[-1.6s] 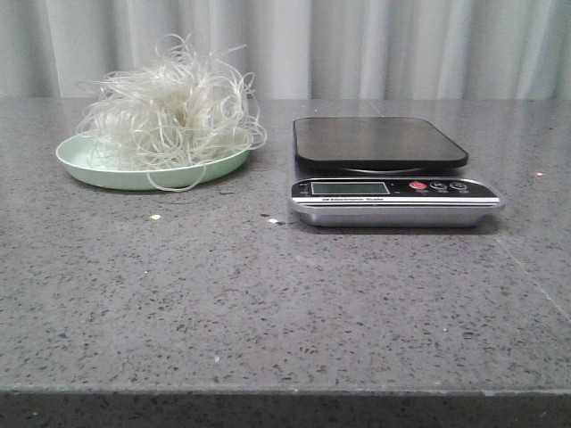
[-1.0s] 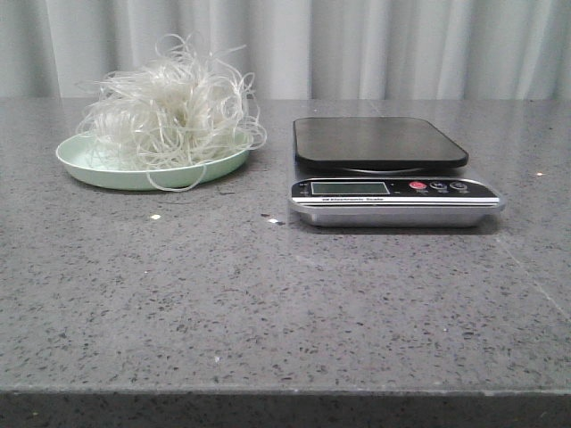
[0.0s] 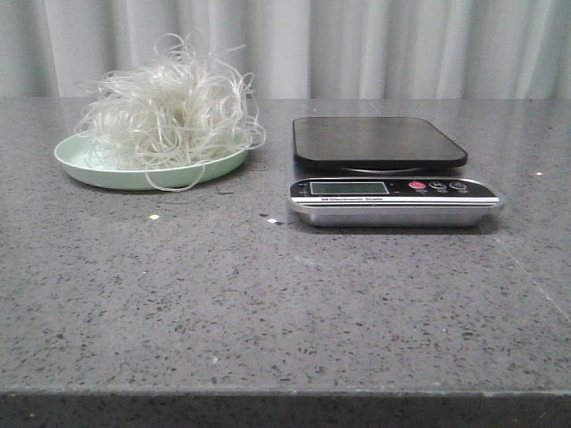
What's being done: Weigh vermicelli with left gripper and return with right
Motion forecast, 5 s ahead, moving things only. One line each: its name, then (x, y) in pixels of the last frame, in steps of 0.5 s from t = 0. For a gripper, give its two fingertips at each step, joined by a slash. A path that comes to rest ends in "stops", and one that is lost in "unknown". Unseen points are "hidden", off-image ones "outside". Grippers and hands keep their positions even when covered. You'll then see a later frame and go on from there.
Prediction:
white vermicelli bundle: (172, 116) (172, 116) (172, 116) (172, 116) (174, 117) (176, 116) (175, 92) (174, 69) (230, 4) (360, 30) (385, 96)
left gripper: outside outside outside outside (81, 76)/(149, 75) (98, 132)/(177, 132) (97, 105)/(163, 107) (96, 78)/(149, 82) outside outside (311, 100)/(355, 104)

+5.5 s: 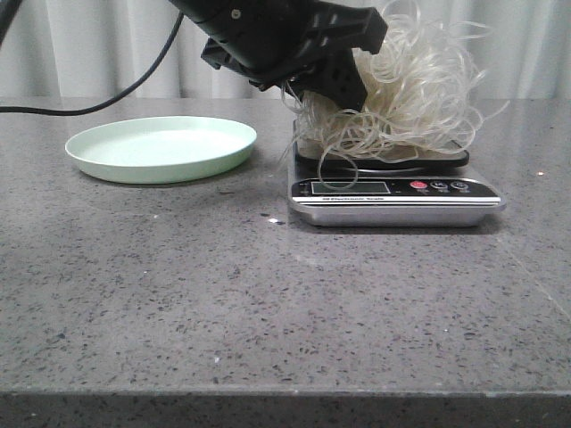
white vermicelli bundle: (388, 97) (387, 95) (386, 95) (385, 95) (385, 95) (385, 95) (385, 95) (385, 95) (384, 95) (382, 95) (364, 103)
left gripper: (313, 104)/(359, 109) (301, 111)/(379, 116) outside outside outside outside outside outside outside outside outside
right gripper: outside outside outside outside outside outside outside outside outside (365, 25)/(431, 53) (338, 61)/(407, 77)

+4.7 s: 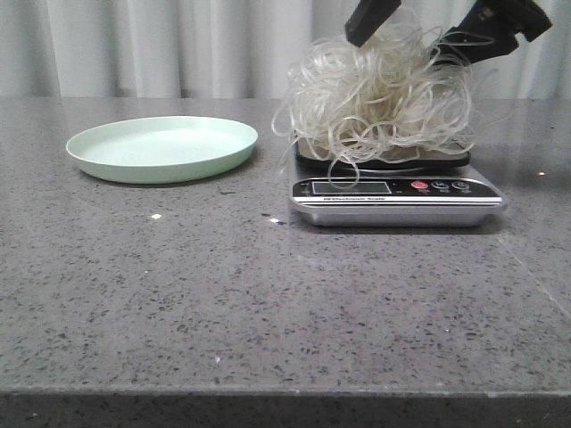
white vermicelli bundle: (379, 97) (354, 106) (350, 106) (354, 40) (240, 3) (181, 96) (168, 113) (166, 112) (171, 113) stops
right gripper: (352, 43)/(423, 68) (329, 72)/(397, 82) (335, 74)/(379, 77) outside outside (153, 67)/(190, 70) (144, 62)/(186, 70) (128, 56)/(183, 72) outside outside outside

